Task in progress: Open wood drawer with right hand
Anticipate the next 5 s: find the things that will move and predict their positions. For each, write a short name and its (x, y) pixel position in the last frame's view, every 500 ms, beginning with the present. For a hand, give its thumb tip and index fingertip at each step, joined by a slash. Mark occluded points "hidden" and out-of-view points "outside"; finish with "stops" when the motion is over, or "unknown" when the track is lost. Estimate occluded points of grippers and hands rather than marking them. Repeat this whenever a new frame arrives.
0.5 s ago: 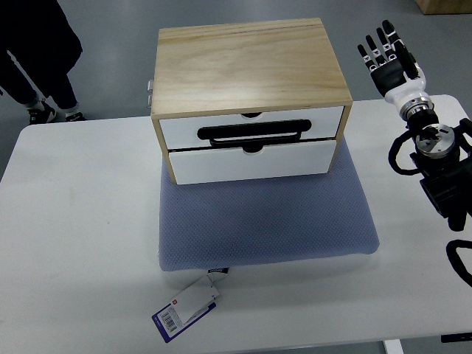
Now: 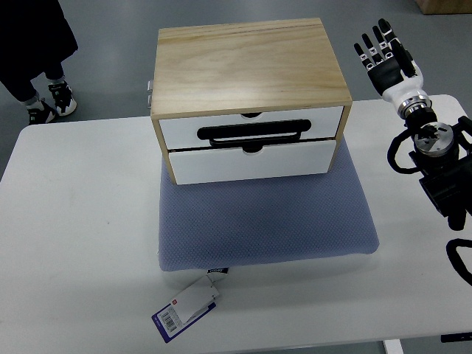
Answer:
white-front wooden drawer with black handle: (252, 128) (252, 128) (252, 128) (252, 128) (252, 128) (252, 128) (252, 129) (253, 130) (253, 133) (254, 143) (256, 152)
black and white robot right hand: (394, 41)/(381, 21) (340, 80)/(310, 53) (285, 119)/(238, 86) (231, 158)/(166, 119) (234, 163)/(181, 125) (237, 168)/(196, 130) (246, 173)/(212, 135) (260, 178)/(229, 139) (272, 185)/(243, 145) (278, 199)/(243, 160) (287, 209)/(244, 170)

